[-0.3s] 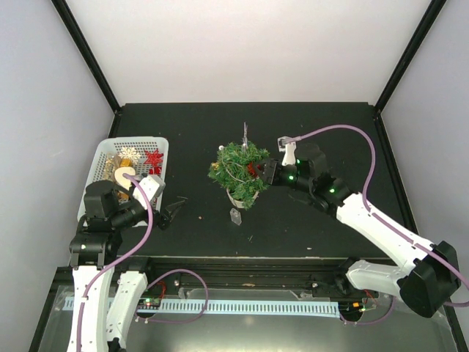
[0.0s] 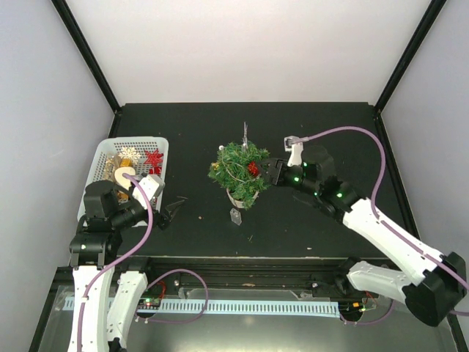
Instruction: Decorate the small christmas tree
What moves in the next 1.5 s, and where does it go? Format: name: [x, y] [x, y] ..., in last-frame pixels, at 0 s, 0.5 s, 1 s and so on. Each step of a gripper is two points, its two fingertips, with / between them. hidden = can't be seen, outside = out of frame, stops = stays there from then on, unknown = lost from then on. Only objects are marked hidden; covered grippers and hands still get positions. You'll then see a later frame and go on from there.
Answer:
left gripper: [185, 200]/[181, 205] [183, 198]/[180, 203] [173, 193]/[169, 198] [171, 215]/[166, 222]
right gripper: [256, 162]/[259, 175] [267, 167]/[270, 179] [304, 174]/[307, 183] [309, 186]/[312, 194]

